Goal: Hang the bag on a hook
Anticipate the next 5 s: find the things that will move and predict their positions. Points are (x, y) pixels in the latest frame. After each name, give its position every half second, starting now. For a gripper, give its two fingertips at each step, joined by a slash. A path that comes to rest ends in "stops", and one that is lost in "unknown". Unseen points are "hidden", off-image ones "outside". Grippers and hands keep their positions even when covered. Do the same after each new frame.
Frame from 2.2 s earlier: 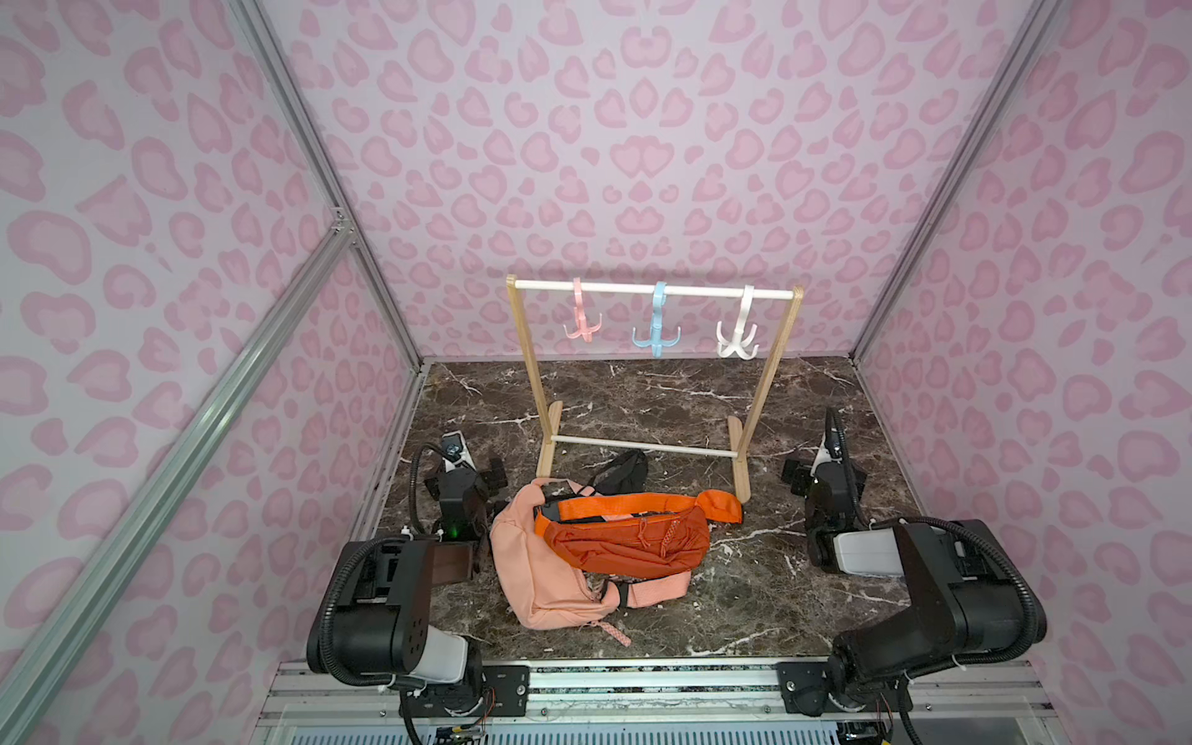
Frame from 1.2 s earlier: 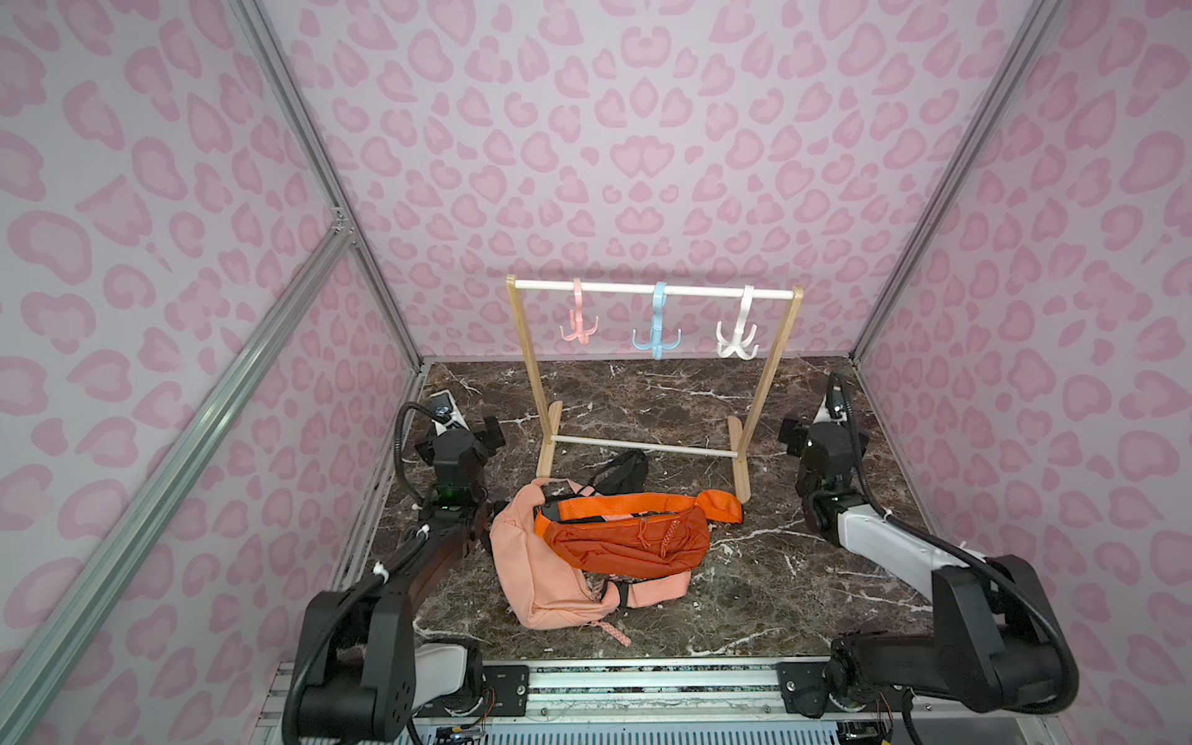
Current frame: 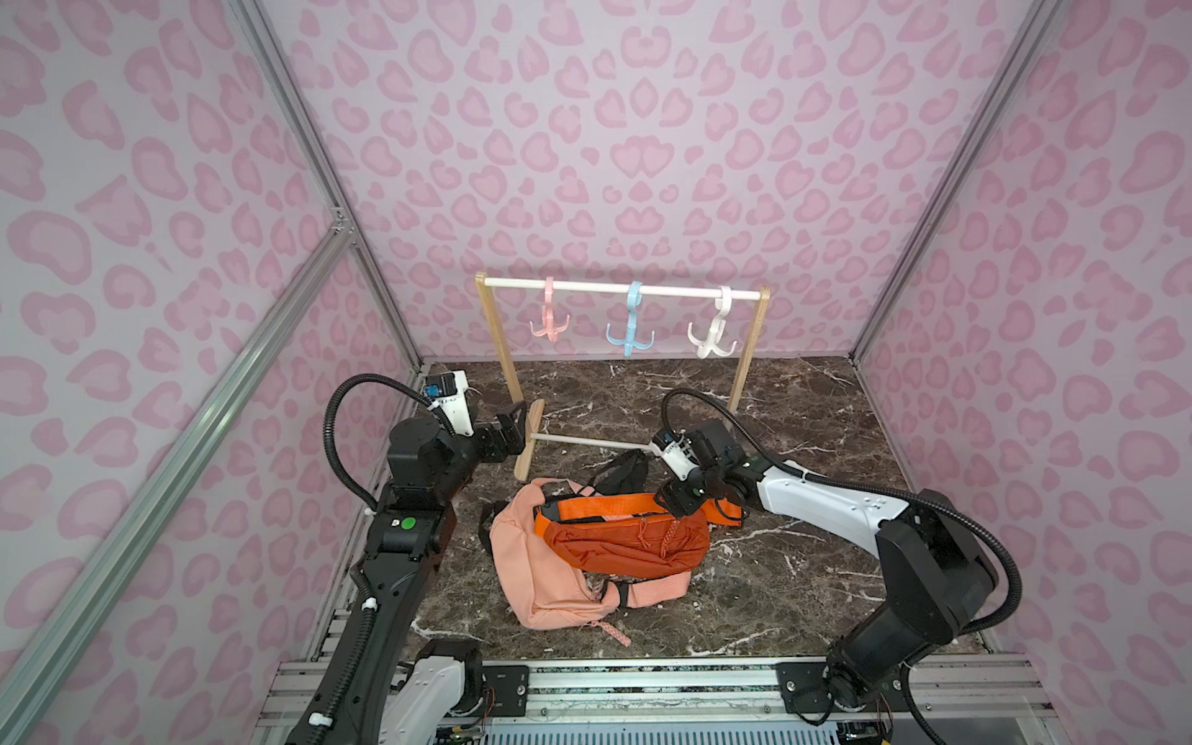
orange waist bag: (633, 535) (633, 535) (633, 535) (635, 535) (636, 535) (640, 535) (647, 532) (651, 529) (648, 531) (648, 531) (674, 481)
robot's left gripper: (478, 406)/(524, 404) (486, 410)/(531, 408) (490, 412)/(533, 409) (550, 421)/(586, 428) (580, 468)/(615, 488) (583, 464)/(618, 484) (619, 462)/(621, 463) (630, 460)/(631, 461) (628, 460)/(629, 462) (625, 461)/(626, 462) (634, 424)/(636, 425)
robot's right gripper: (655, 500)/(678, 480) (648, 505)/(664, 489) (656, 488)/(657, 487) (650, 467)/(650, 466) (649, 455)/(650, 454) (650, 456)/(651, 455) (647, 457)/(648, 456) (661, 463)/(684, 438) (667, 502)/(692, 470) (658, 496)/(687, 469) (719, 421)/(721, 420)

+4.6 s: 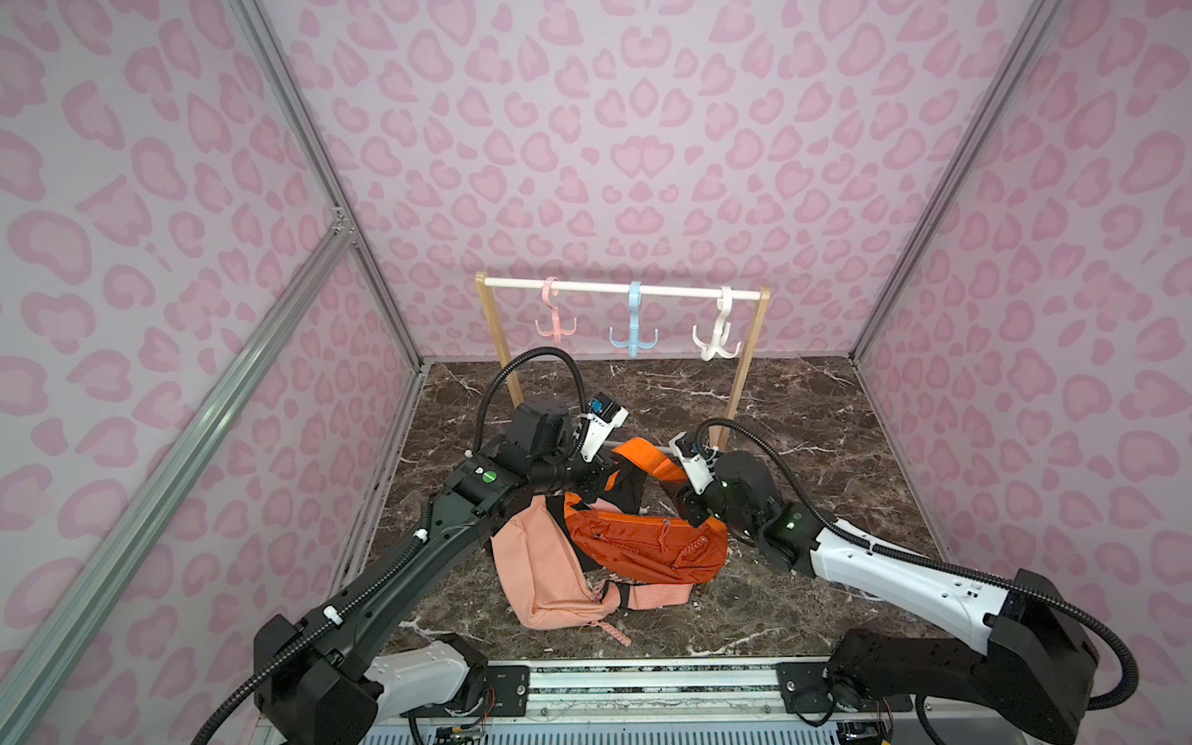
orange waist bag: (648, 531) (681, 468) (701, 435) (706, 423) (705, 435) (695, 412) (700, 400) (706, 407) (710, 411) (710, 404) (710, 397)
white plastic hook: (717, 330) (717, 330) (718, 327) (719, 312) (719, 308) (722, 311) (721, 308) (724, 304) stops
robot's left gripper: (624, 461)/(625, 462) (643, 406)/(644, 408) (662, 347)/(664, 348) (666, 338)/(667, 338) (665, 343)/(666, 343) (667, 333)/(668, 333) (674, 320)/(676, 320) (674, 335)/(676, 335) (676, 340)/(678, 340) (687, 339)/(689, 339) (690, 339)/(692, 339)
robot's right gripper: (662, 483)/(684, 466) (736, 401)/(738, 400) (751, 361)/(753, 360) (756, 355)/(758, 355) (758, 353)/(760, 353) (754, 372)/(758, 372) (742, 332)/(743, 333) (744, 339)/(745, 339) (767, 348)/(768, 348) (765, 334)/(766, 334) (750, 320)/(751, 320)

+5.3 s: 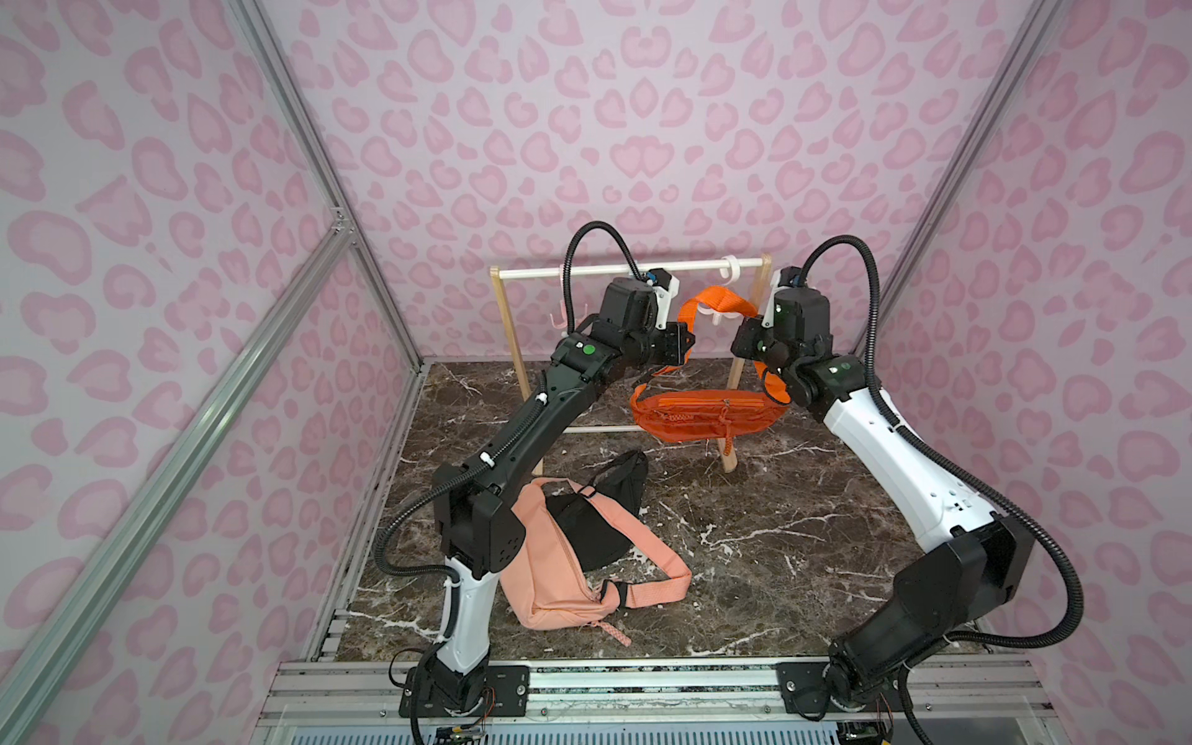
robot's left gripper: (693, 339)/(696, 339) (693, 346)/(697, 346) (689, 346)/(692, 346) (683, 340)/(686, 340) (679, 338)/(683, 338) (681, 339)/(682, 339) (689, 331)/(690, 332) (704, 315)/(706, 315) (700, 324)/(701, 324) (692, 331)/(694, 331) (687, 326)/(688, 325)
robot's right gripper: (747, 323)/(749, 324) (746, 340)/(747, 341) (746, 353)/(748, 354) (739, 322)/(740, 322) (744, 317)/(746, 317) (746, 329)/(747, 330) (741, 356)/(743, 356) (756, 335)/(758, 336) (760, 318)/(762, 318) (761, 321)/(763, 321) (759, 301)/(760, 302)

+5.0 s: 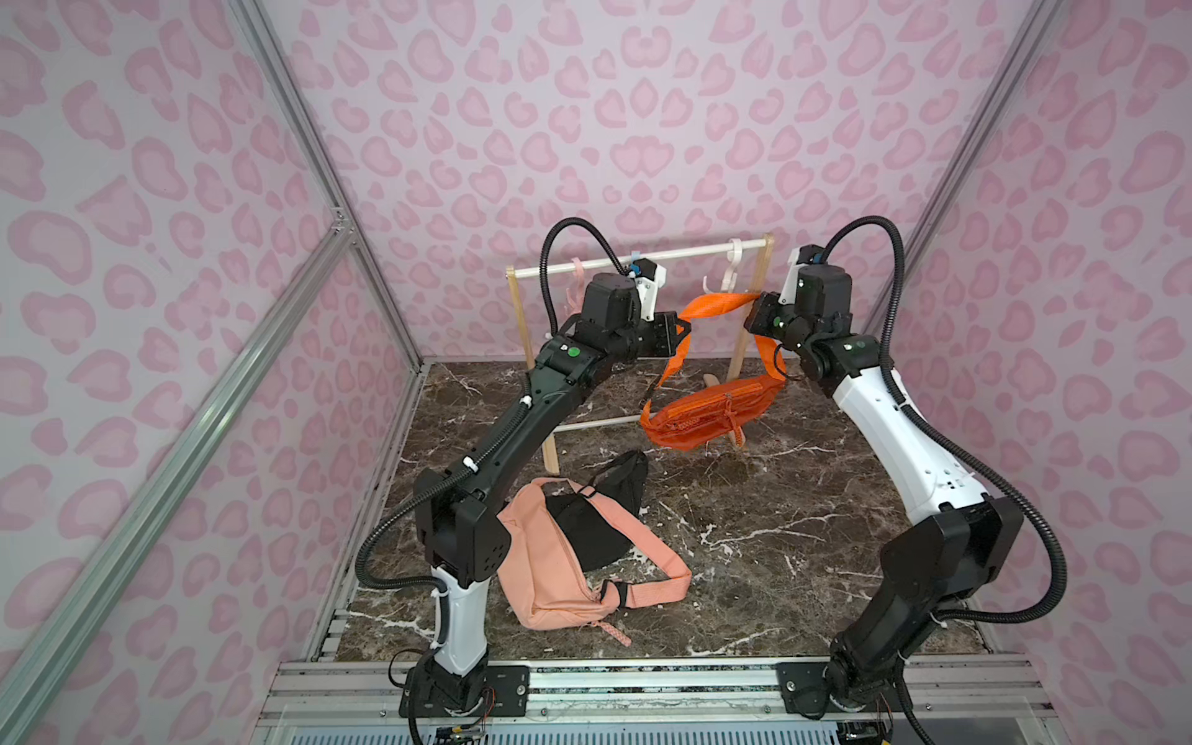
robot's left gripper: (687, 326)/(688, 325) (681, 307)/(682, 307) (672, 308)/(676, 307) (658, 320)/(681, 318) (605, 338)/(639, 337) (523, 354)/(559, 346) (503, 363)/(540, 353) (521, 361)/(555, 357) (601, 385)/(620, 400) (590, 385)/(610, 401) (585, 381)/(606, 397)
robot's right gripper: (759, 301)/(760, 302) (758, 295)/(759, 295) (770, 306)/(772, 306) (760, 313)/(790, 321) (686, 431)/(719, 423) (638, 542)/(660, 530) (638, 538)/(639, 537) (639, 487)/(640, 487) (650, 427)/(651, 426) (659, 522)/(684, 509) (651, 550)/(674, 541)

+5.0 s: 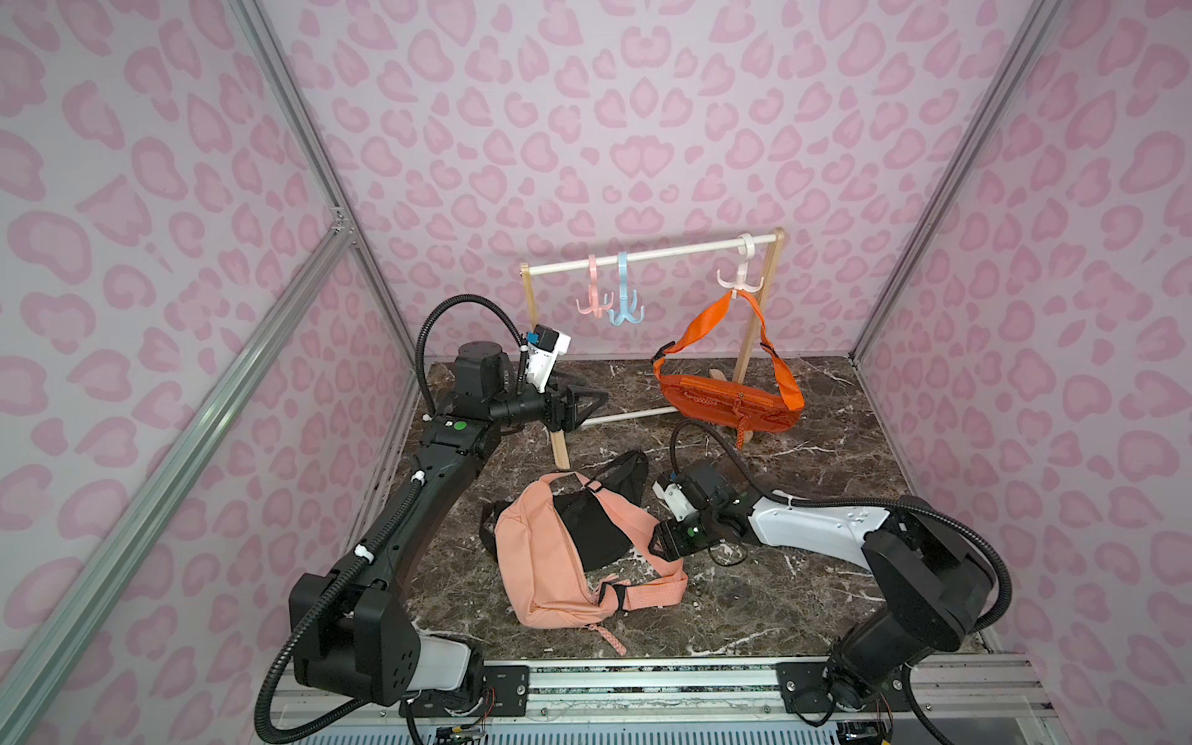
pink shoulder bag: (566, 566) (564, 564) (604, 538) (624, 525) (627, 522) (632, 513) (637, 501) (637, 495) (633, 492) (635, 493) (638, 481)
robot's left gripper: (585, 381)/(606, 397) (580, 381)/(601, 395) (592, 386)/(610, 400) (598, 419)/(607, 428) (607, 427)/(609, 436) (614, 437)/(611, 445) (622, 454)/(621, 458) (623, 448)/(624, 450) (615, 418)/(618, 420) (618, 423)/(621, 425) (609, 420)/(612, 423)
robot's right gripper: (651, 550)/(674, 541) (643, 533)/(644, 533) (648, 433)/(649, 432) (653, 425)/(654, 424) (645, 417)/(645, 416) (645, 400)/(646, 399) (644, 383)/(645, 382) (658, 421)/(674, 404) (682, 453)/(711, 442) (667, 448)/(694, 444) (680, 418)/(682, 418)

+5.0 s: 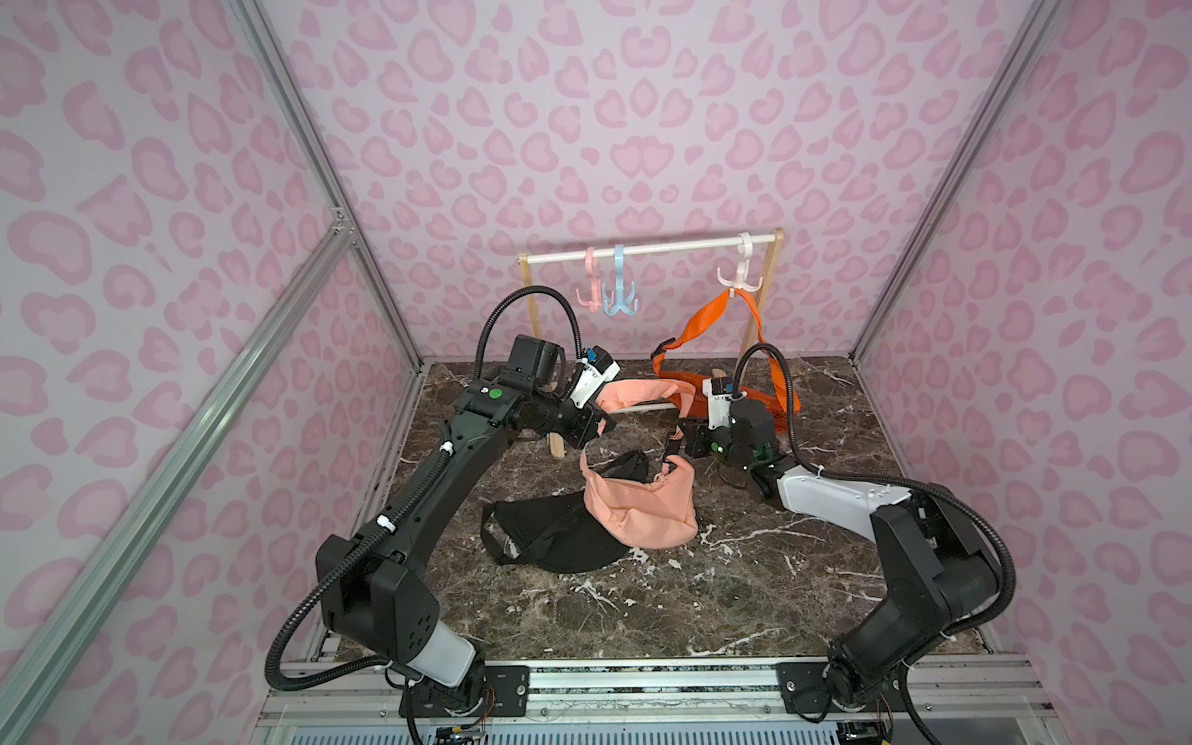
pink shoulder bag: (641, 486) (621, 427) (629, 406) (625, 395) (614, 411) (607, 418) stops
robot's left gripper: (611, 422)/(614, 424) (581, 375)/(585, 376) (584, 352)/(588, 353) (582, 346)/(587, 346) (575, 364)/(591, 365) (539, 377)/(585, 380) (450, 402)/(497, 386) (424, 421)/(470, 398) (418, 424)/(463, 400) (456, 414)/(499, 397) (514, 449)/(553, 444)
robot's right gripper: (678, 421)/(680, 421) (684, 367)/(686, 366) (679, 327)/(680, 327) (678, 330)/(679, 330) (667, 357)/(683, 352) (641, 449)/(669, 434) (589, 529)/(607, 502) (575, 520)/(589, 492) (582, 507)/(583, 505) (590, 457)/(591, 455) (619, 444)/(620, 443)

